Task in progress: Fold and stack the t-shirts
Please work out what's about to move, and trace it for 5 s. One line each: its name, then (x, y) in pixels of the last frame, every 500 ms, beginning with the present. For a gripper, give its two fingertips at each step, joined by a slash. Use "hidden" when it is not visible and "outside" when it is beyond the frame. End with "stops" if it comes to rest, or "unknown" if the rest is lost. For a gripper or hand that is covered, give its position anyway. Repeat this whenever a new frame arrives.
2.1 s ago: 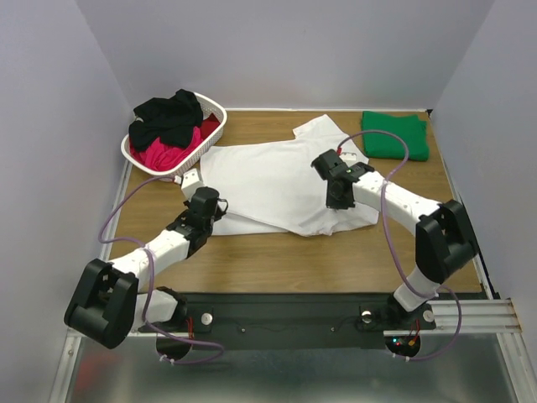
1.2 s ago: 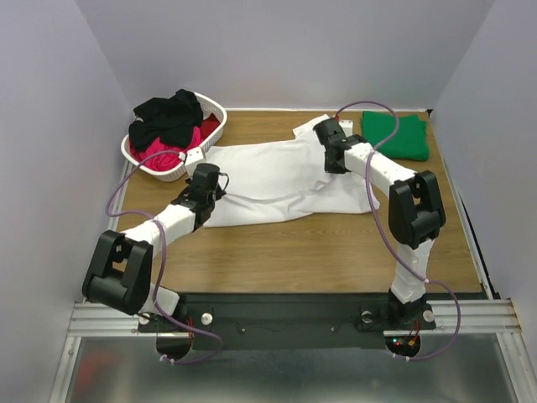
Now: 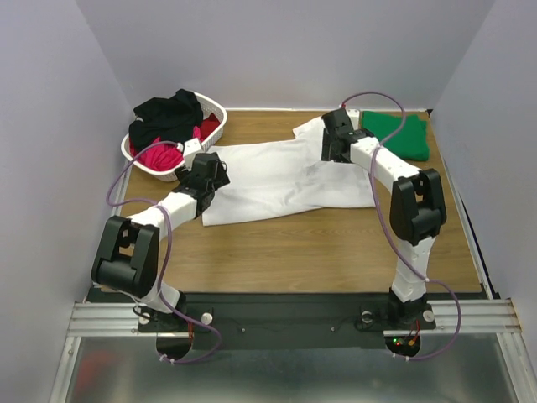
white t-shirt: (291, 176) (291, 176) (291, 176) (291, 176) (294, 176) (299, 176) (299, 176) (299, 177) (299, 184) (299, 198) (299, 208)
robot's left gripper: (197, 184)/(221, 174) (216, 195)/(241, 187) (221, 204)/(245, 196) (220, 207)/(244, 199) (218, 207)/(243, 201) (216, 204)/(241, 197) (245, 184)/(271, 181) (253, 199)/(278, 196) (249, 206)/(273, 203) (250, 219)/(274, 216) (237, 221)/(263, 217)
robot's right gripper: (334, 157)/(358, 159) (362, 187)/(387, 193) (366, 193)/(382, 198) (376, 198)/(376, 198) (385, 199)/(385, 199) (382, 191)/(400, 197) (353, 179)/(371, 183) (331, 192)/(349, 195) (330, 206)/(347, 209) (329, 227)/(347, 230) (329, 209)/(351, 212)

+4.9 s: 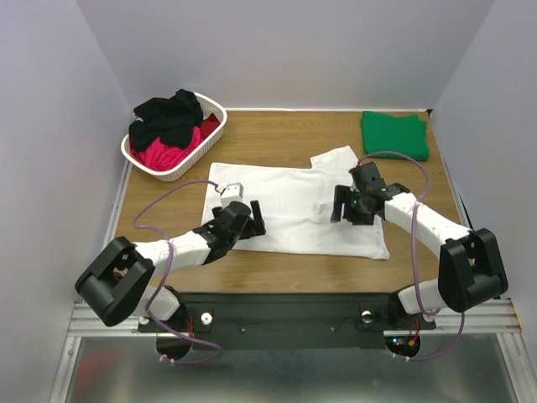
white t-shirt: (299, 208) (299, 208) (298, 212) (296, 225) (296, 230) stops
robot's left gripper: (238, 226)/(264, 222) (242, 218)/(268, 215) (240, 223)/(265, 219) (239, 236)/(264, 232) (211, 194)/(238, 185) (200, 190)/(226, 181) (200, 190)/(225, 181) (199, 190)/(225, 181) (198, 184)/(223, 176) (206, 174)/(221, 169) (209, 177)/(220, 173)
robot's right gripper: (331, 221)/(351, 224) (328, 215)/(350, 218) (326, 220)/(349, 223) (326, 236)/(350, 239) (324, 184)/(352, 187) (346, 159)/(366, 163) (347, 164)/(361, 167) (349, 165)/(358, 166) (352, 165)/(352, 165) stops

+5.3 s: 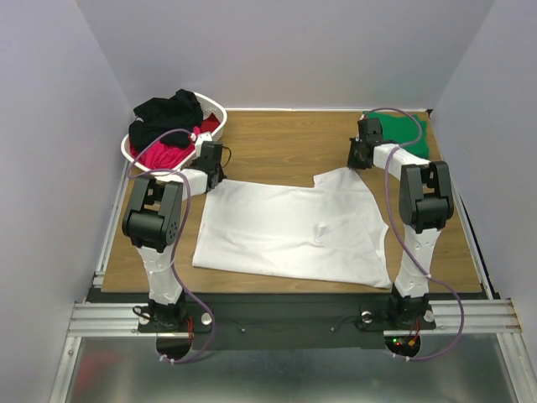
white t-shirt: (296, 230) (295, 229) (293, 232) (291, 239) (290, 243) stops
robot's left gripper: (215, 176)/(215, 176) (212, 171)/(212, 171) (208, 178)/(208, 178) (200, 188)/(200, 188) (195, 197)/(195, 197) (191, 203)/(191, 203) (190, 209)/(190, 209) (179, 220)/(197, 206) (201, 212)/(223, 200) (233, 210)/(256, 202) (239, 212)/(262, 204)
robot's right gripper: (351, 166)/(351, 166) (355, 167)/(355, 167) (357, 180)/(357, 180) (360, 194)/(360, 194) (362, 213)/(362, 213) (367, 218)/(367, 218) (369, 222)/(369, 222) (365, 222)/(384, 227) (352, 219)/(370, 222) (347, 225)/(366, 229) (355, 232)/(370, 236)

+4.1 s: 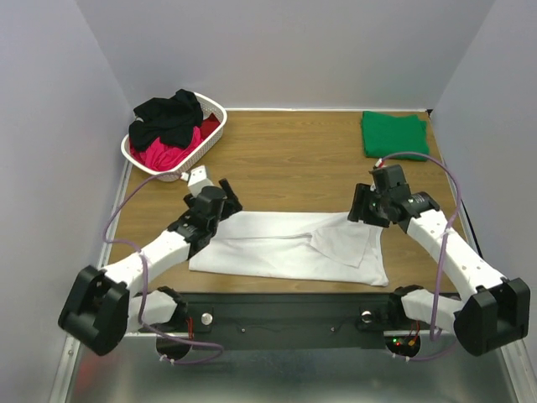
white t-shirt: (290, 246) (290, 245) (290, 245) (287, 243) (282, 241) stops
robot's left gripper: (212, 206)/(236, 196) (235, 213)/(258, 205) (238, 211)/(261, 203) (232, 208)/(254, 199) (231, 208)/(253, 198) (231, 207)/(254, 198) (232, 206)/(254, 196) (228, 204)/(250, 195) (228, 204)/(250, 194) (226, 205)/(249, 196) (241, 206)/(265, 200)
robot's right gripper: (349, 217)/(367, 220) (348, 228)/(366, 233) (356, 234)/(369, 238) (358, 236)/(367, 239) (357, 236)/(364, 239) (356, 237)/(359, 238) (359, 236)/(360, 237) (361, 237)/(361, 237) (360, 241)/(361, 241) (351, 228)/(371, 234) (339, 226)/(360, 231)

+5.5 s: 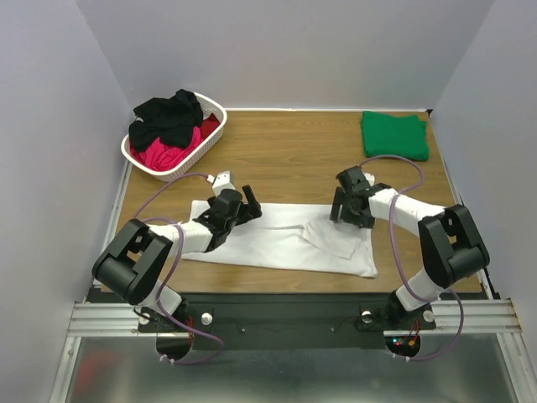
white t-shirt: (280, 237) (285, 220) (291, 213) (291, 212) (290, 211) (292, 208) (300, 204) (305, 202) stops
robot's left gripper: (235, 212)/(259, 205) (231, 220)/(254, 211) (238, 229)/(260, 220) (232, 228)/(256, 221) (235, 234)/(258, 229) (249, 244)/(270, 239) (275, 254)/(296, 251) (291, 255)/(312, 253) (279, 227)/(303, 227) (255, 244)/(280, 244) (249, 257)/(273, 257)
robot's right gripper: (337, 219)/(361, 225) (326, 184)/(349, 188) (309, 156)/(333, 156) (316, 153)/(342, 153) (312, 178)/(336, 180) (308, 163)/(331, 165) (304, 149)/(325, 151) (300, 142)/(320, 145) (314, 156)/(336, 157) (322, 229)/(345, 230) (320, 267)/(341, 271)

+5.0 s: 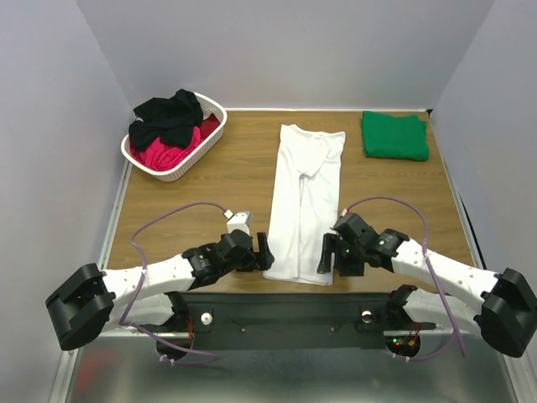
white t-shirt: (305, 206) (305, 206) (305, 206) (305, 206) (304, 205) (304, 203) (305, 196) (306, 185) (307, 176) (310, 172) (310, 164)
robot's left gripper: (249, 258)/(273, 258) (249, 260)/(273, 260) (250, 261)/(270, 262) (252, 269)/(269, 271) (260, 272)/(271, 272) (265, 273)/(265, 273) (277, 253)/(277, 253) (276, 225)/(276, 225) (277, 190)/(277, 190) (282, 178)/(282, 178) (285, 165)/(285, 165)
robot's right gripper: (319, 270)/(340, 273) (321, 280)/(336, 283) (324, 279)/(328, 280) (324, 279)/(326, 279) (323, 278)/(325, 278) (324, 277)/(324, 277) (316, 259)/(316, 259) (315, 231)/(315, 231) (327, 202)/(327, 202) (331, 189)/(331, 189) (333, 178)/(333, 178)

